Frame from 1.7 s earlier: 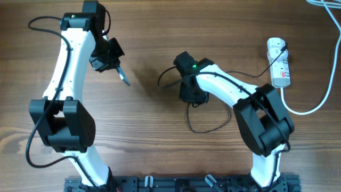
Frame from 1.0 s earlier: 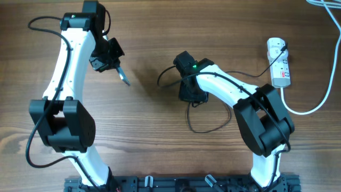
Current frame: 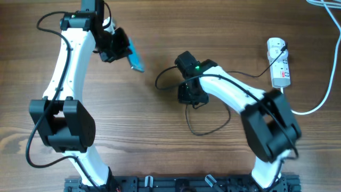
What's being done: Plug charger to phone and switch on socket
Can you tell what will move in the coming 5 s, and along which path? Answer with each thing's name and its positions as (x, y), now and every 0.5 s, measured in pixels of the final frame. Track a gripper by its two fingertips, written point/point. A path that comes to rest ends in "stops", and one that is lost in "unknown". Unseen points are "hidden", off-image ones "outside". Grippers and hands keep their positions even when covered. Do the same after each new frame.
blue Galaxy smartphone: (131, 51) (161, 46) (180, 42) (181, 43) stops
black charger cable: (224, 100) (220, 99) (218, 97) (217, 95) (216, 93) stops
robot's left gripper: (131, 53)/(131, 53) (160, 40)/(160, 40) (177, 41)/(177, 41) (176, 42)/(176, 42) (181, 45)/(181, 45) stops
robot's right gripper: (187, 102)/(187, 102) (178, 98)/(178, 98) (181, 93)/(182, 93) (180, 86)/(180, 86) stops

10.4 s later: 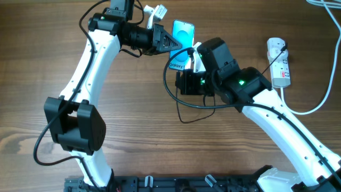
blue Galaxy smartphone: (182, 45) (181, 44) (179, 44) (178, 47) (161, 60) (164, 65) (167, 70) (168, 73) (166, 75) stops
black charger cable: (215, 92) (215, 91) (214, 91) (213, 91) (212, 100) (213, 102) (214, 104) (215, 105) (215, 105) (214, 103) (214, 100)
robot's left gripper: (180, 47)/(180, 47) (180, 46)/(180, 46) (178, 45)/(178, 45) (177, 48)/(178, 48) (162, 63)/(162, 63) (170, 74)/(170, 74) (170, 73)/(171, 72) (165, 74)/(171, 73) (157, 79)/(165, 78) (147, 84)/(163, 81) (115, 39)/(145, 36)
robot's right gripper: (177, 83)/(177, 83) (176, 81)/(177, 81) (176, 78)/(178, 78) (178, 74)/(188, 74) (179, 90)/(204, 91) (179, 91)/(205, 93) (179, 91)/(205, 94) (179, 91)/(204, 93) (180, 93)/(206, 96) (189, 94)/(216, 98) (261, 60)/(284, 79)

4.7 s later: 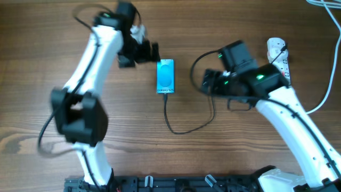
robot's left gripper: (136, 66)/(160, 61) (113, 39)/(144, 36) stops
robot's right gripper: (206, 83)/(233, 91) (288, 57)/(308, 79) (304, 53)/(322, 74) (298, 62)/(318, 78) (291, 59)/(310, 74) (287, 60)/(304, 75) (286, 61)/(303, 76) (287, 60)/(304, 75) (289, 61)/(306, 76) (286, 60)/(304, 75) (286, 60)/(304, 75)

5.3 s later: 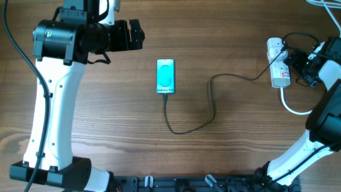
robot's right gripper: (286, 60)/(304, 75) (285, 61)/(303, 75) (283, 58)/(303, 73) (297, 62)/(322, 81) (283, 93)/(305, 111) (274, 109)/(285, 134) (276, 110)/(286, 136) (275, 110)/(290, 134) (248, 108)/(277, 106) (246, 100)/(274, 97) (245, 97)/(274, 94)

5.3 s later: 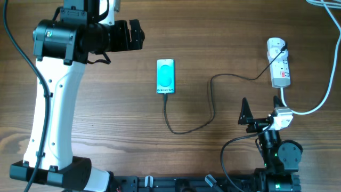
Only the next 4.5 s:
robot's left gripper: (113, 39)/(143, 36) (113, 39)/(143, 36) (113, 39)/(143, 36) (113, 39)/(143, 36) (113, 39)/(143, 36) (106, 54)/(137, 51) (95, 83)/(126, 79) (98, 110)/(127, 106) (97, 112)/(124, 110) (101, 113)/(128, 114)

